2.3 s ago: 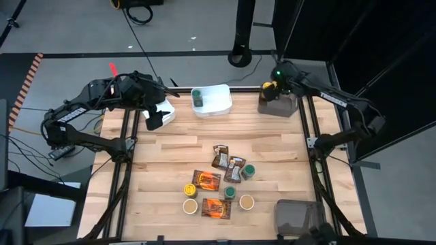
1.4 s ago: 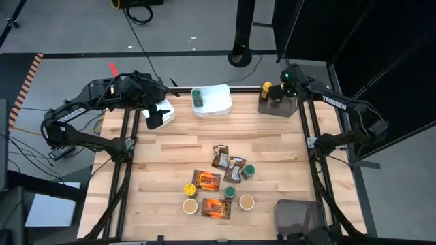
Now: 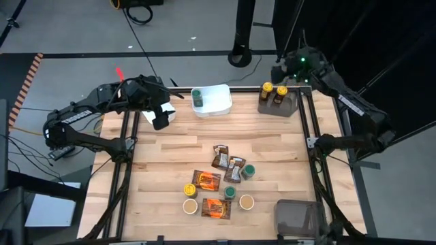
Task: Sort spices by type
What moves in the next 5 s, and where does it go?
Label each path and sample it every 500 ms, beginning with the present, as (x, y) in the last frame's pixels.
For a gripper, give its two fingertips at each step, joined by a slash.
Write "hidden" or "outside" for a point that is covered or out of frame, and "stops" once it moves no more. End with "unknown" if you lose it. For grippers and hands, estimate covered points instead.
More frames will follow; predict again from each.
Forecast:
robot's right gripper: (272, 68)/(282, 64) (251, 135)/(253, 125) (239, 166)/(240, 151) (247, 176)/(249, 160) (247, 175)/(248, 163) (246, 170)/(248, 162) (235, 136)/(238, 129) (225, 99)/(230, 93) (216, 95)/(221, 88) (210, 94)/(214, 88) (210, 97)/(214, 92)

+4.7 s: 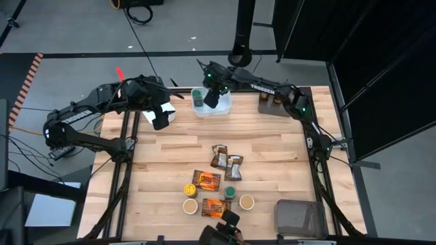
robot's right gripper: (210, 96)/(214, 90) (209, 97)/(213, 92) (207, 98)/(211, 92) (205, 97)/(210, 89) (204, 84)/(209, 76) (229, 116)/(230, 104) (242, 182)/(242, 169) (242, 206)/(245, 189) (242, 208)/(245, 191) stops

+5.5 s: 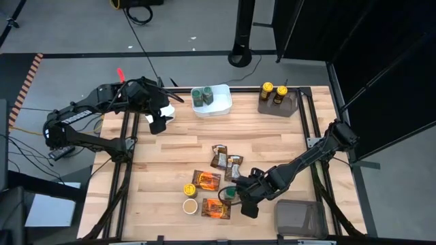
tan-lid spice jar: hidden hidden hidden (212, 124) (208, 122) (206, 120) (203, 119) (204, 118) (204, 116) (195, 105) (178, 93)
robot's left gripper: (169, 102)/(173, 117) (169, 102)/(173, 117) (170, 101)/(174, 116) (182, 99)/(184, 115) (197, 111)/(196, 127) (205, 113)/(204, 128) (208, 111)/(207, 127) (209, 112)/(208, 125) (208, 112)/(208, 125) (198, 96)/(203, 107) (163, 88)/(174, 91)
robot's right gripper: (242, 202)/(246, 189) (244, 184)/(248, 172) (230, 156)/(234, 143) (214, 132)/(218, 119) (209, 128)/(212, 115) (207, 125)/(210, 112) (204, 124)/(208, 111) (203, 124)/(207, 111) (205, 121)/(210, 104) (213, 102)/(220, 87) (222, 95)/(229, 81)

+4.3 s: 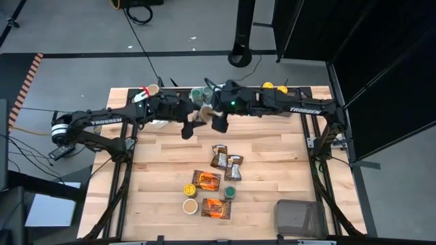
tan-lid spice jar: (204, 114) (183, 91) (172, 95) (162, 98) (158, 100) (158, 102) (161, 102) stops
robot's left gripper: (204, 109)/(206, 121) (181, 88)/(190, 95) (157, 93)/(168, 94) (151, 99)/(162, 98) (155, 102)/(166, 101) (154, 102)/(165, 101) (155, 102)/(168, 102) (158, 103)/(170, 104) (158, 102)/(170, 104) (159, 103)/(171, 104) (160, 104)/(173, 105)
robot's right gripper: (208, 113)/(214, 97) (220, 95)/(227, 81) (222, 98)/(229, 84) (222, 99)/(228, 86) (222, 101)/(228, 88) (222, 104)/(228, 91) stops

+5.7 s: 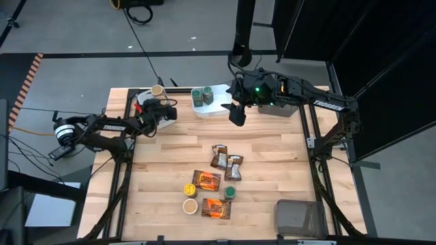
robot's left gripper: (157, 103)/(170, 104) (158, 102)/(171, 104) (158, 103)/(171, 105) (162, 101)/(175, 103) (163, 99)/(176, 100) (164, 95)/(177, 97) (165, 95)/(178, 97) (168, 97)/(178, 101) (190, 128)/(191, 138) (184, 163)/(179, 176) (174, 171)/(169, 185)
robot's right gripper: (222, 105)/(227, 92) (222, 105)/(226, 92) (224, 107)/(228, 93) (224, 108)/(229, 93) (225, 108)/(230, 94) (225, 112)/(230, 97) (224, 112)/(229, 98) (224, 112)/(229, 98) (227, 114)/(231, 100) (227, 116)/(231, 102) (217, 154)/(218, 138)

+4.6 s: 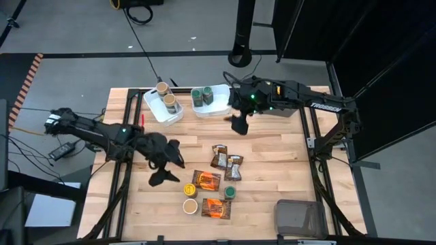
robot's left gripper: (185, 168)/(180, 181) (171, 172)/(165, 186) (162, 167)/(155, 182) (173, 172)/(168, 188) (186, 202)/(183, 218) (193, 199)/(190, 215) stops
robot's right gripper: (225, 120)/(228, 106) (213, 161)/(214, 145) (198, 186)/(198, 170) (200, 193)/(200, 177) (228, 168)/(229, 151) (232, 169)/(233, 152) (234, 170)/(235, 153) (234, 170)/(235, 153) (234, 174)/(236, 158) stops

